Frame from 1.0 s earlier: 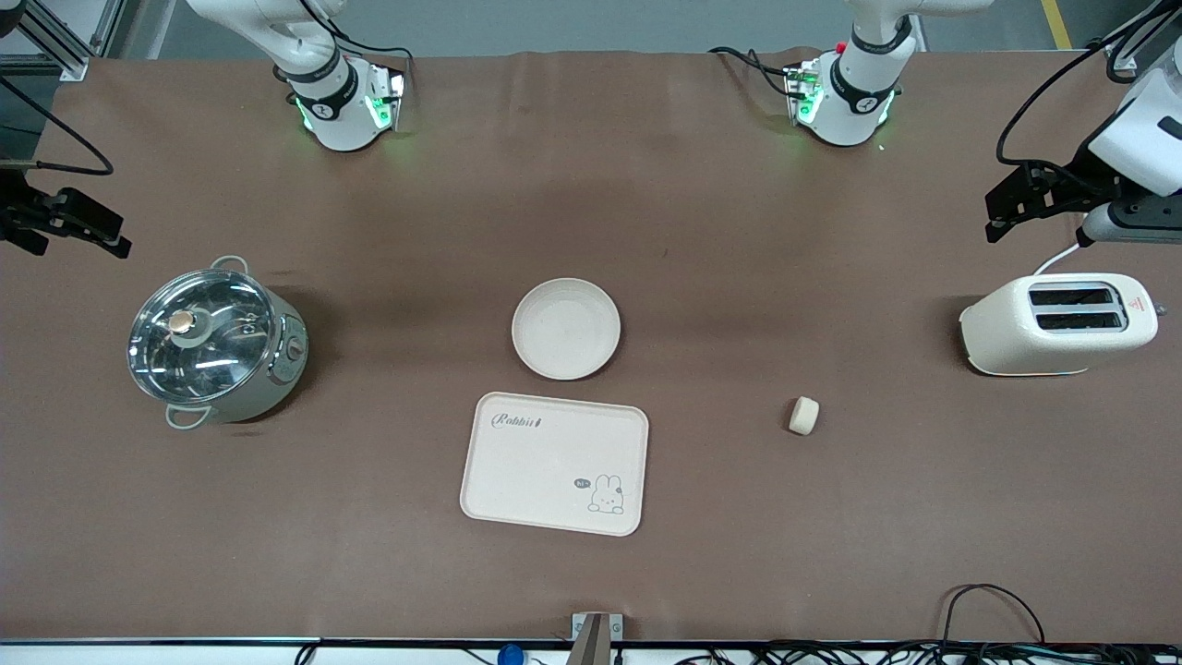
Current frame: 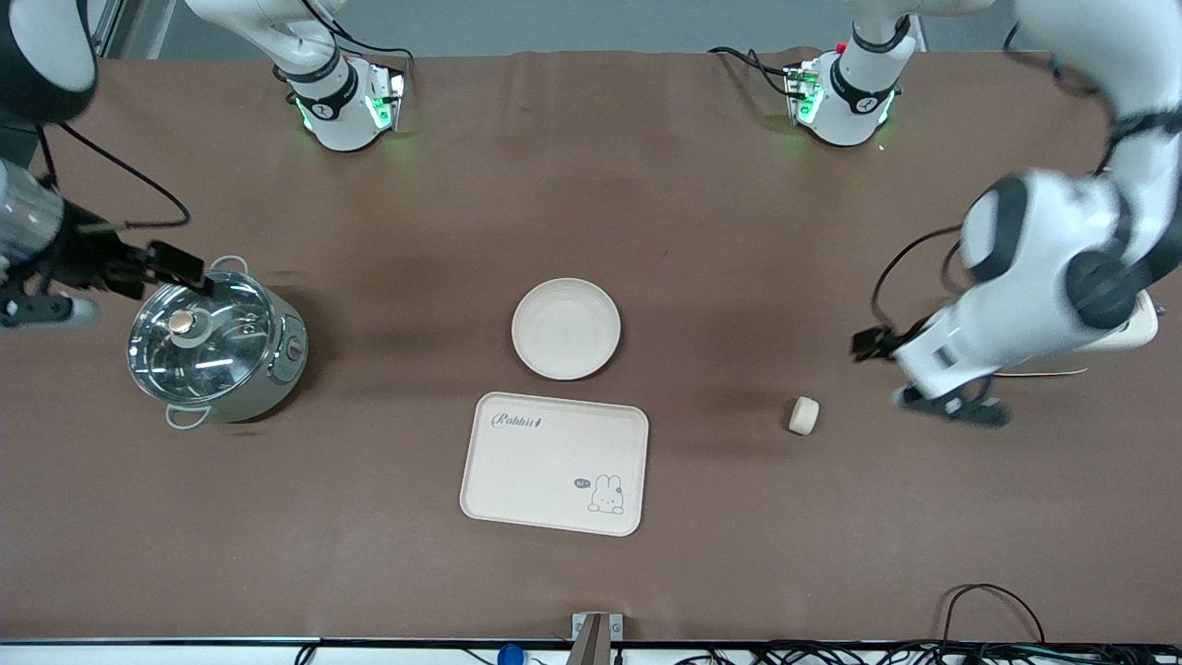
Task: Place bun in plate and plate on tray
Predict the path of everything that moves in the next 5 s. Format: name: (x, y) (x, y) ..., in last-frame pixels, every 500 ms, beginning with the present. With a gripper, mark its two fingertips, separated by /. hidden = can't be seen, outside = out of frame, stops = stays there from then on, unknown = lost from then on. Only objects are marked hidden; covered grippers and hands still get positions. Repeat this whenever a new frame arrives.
small cream bun: (803, 416) hidden hidden hidden hidden hidden hidden (561, 342) (563, 368) (549, 431) (534, 469)
round cream plate: (565, 329) (565, 329) (565, 329) (565, 329) (565, 329) (565, 329) (565, 329) (563, 331) (563, 351) (552, 412) (536, 451)
robot's left gripper: (860, 357)/(919, 369) (784, 408)/(831, 424) (792, 408)/(817, 417) (772, 401)/(778, 403) (676, 356)/(682, 356) (581, 340)/(591, 337) (558, 348)/(598, 335) (579, 369)/(625, 357) (774, 407)/(833, 404) (917, 308)/(995, 307) (947, 258)/(1028, 255)
robot's right gripper: (146, 294)/(209, 291) (247, 339)/(297, 337) (382, 329)/(425, 327) (466, 322)/(506, 325) (491, 318)/(528, 322) (496, 321)/(525, 324) (513, 324)/(520, 325) (516, 325)/(517, 325) (514, 341)/(516, 342) (503, 405)/(504, 405) (483, 442)/(485, 442)

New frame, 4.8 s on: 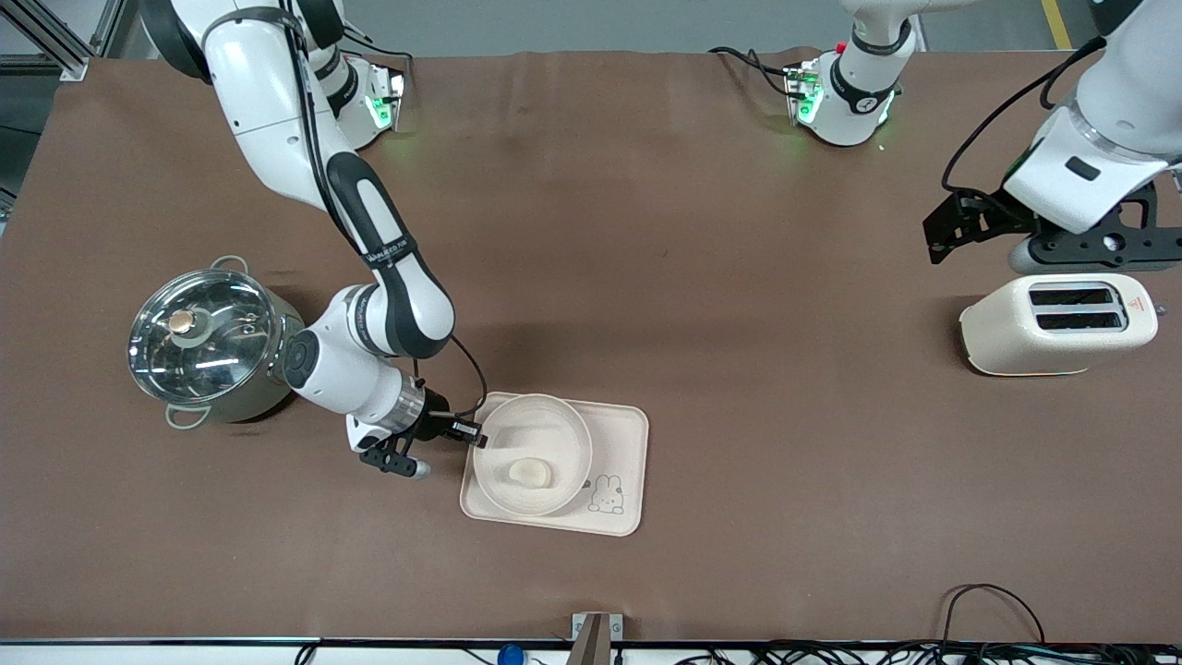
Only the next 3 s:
robot's left gripper: (936, 257)/(1018, 254) (967, 250)/(1050, 250) (963, 250)/(1046, 251) (965, 255)/(1041, 257) (966, 254)/(1046, 256) stops
robot's right gripper: (481, 443)/(482, 443) (491, 436)/(493, 437) (492, 435)/(494, 435) (491, 441)/(493, 441) (476, 443)/(501, 451) (436, 420)/(475, 431) (264, 326)/(319, 329)

